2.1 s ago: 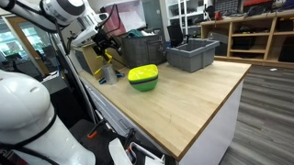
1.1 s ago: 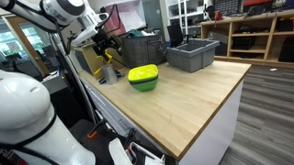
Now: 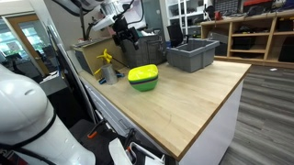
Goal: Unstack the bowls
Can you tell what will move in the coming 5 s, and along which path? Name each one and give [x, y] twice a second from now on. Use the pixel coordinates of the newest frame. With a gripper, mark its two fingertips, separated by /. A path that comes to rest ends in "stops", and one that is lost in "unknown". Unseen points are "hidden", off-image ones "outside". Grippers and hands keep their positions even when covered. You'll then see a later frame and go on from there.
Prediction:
yellow bowl: [143, 75] [143, 75] [143, 75] [143, 75] [143, 75] [143, 75] [144, 76] [145, 73] [145, 68] [148, 53] [162, 41]
gripper: [137, 49]/[126, 52] [146, 52]/[136, 53] [153, 59]/[144, 60] [159, 65]/[149, 65] [160, 71]/[151, 71] [161, 75]/[152, 75] [160, 77]/[156, 77] [158, 72]/[157, 71] [154, 63]/[154, 63] [154, 48]/[154, 48] [167, 33]/[167, 33]

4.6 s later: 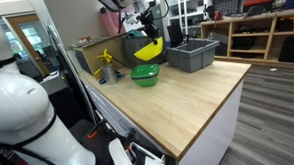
yellow bowl: [149, 50] [165, 39] [183, 43] [187, 53] [183, 62] [184, 69] [187, 73] [193, 76] stops
gripper: [156, 44]/[156, 44] [170, 32]/[170, 32] [187, 36]/[186, 36] [187, 49]/[187, 49] [179, 59]/[179, 59] [180, 68]/[180, 68] [185, 72]/[185, 72] [192, 76]/[192, 76] [194, 80]/[194, 79] [186, 75]/[184, 70] [170, 57]/[166, 53]

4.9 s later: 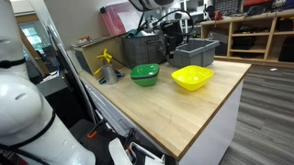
green bowl: [145, 74] [145, 74] [145, 74] [145, 74] [145, 74] [145, 74] [145, 74] [145, 74] [147, 73] [145, 67] [141, 55]
gripper: [172, 58]/[168, 55] [165, 53]/[160, 51] [158, 56]/[152, 54] [157, 61]/[151, 60] [157, 68]/[151, 66] [158, 72]/[151, 70] [157, 76]/[153, 75] [156, 76]/[155, 76] [155, 73]/[155, 73] [152, 64]/[152, 64] [147, 52]/[146, 51]

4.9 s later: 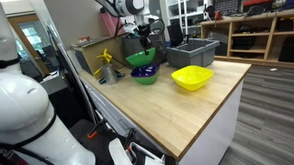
green bowl: [141, 58] [140, 48] [145, 39] [151, 50] [157, 61] [161, 73] [163, 86] [162, 92] [162, 97] [161, 102] [161, 102]
gripper: [147, 55]/[147, 54] [146, 44]/[146, 43] [151, 35]/[151, 35] [154, 39]/[154, 39] [160, 53]/[160, 52] [165, 77]/[165, 76] [167, 89]/[166, 88] [164, 98]/[164, 98] [164, 102]/[164, 101] [167, 99]/[163, 92] [159, 60]/[150, 59]

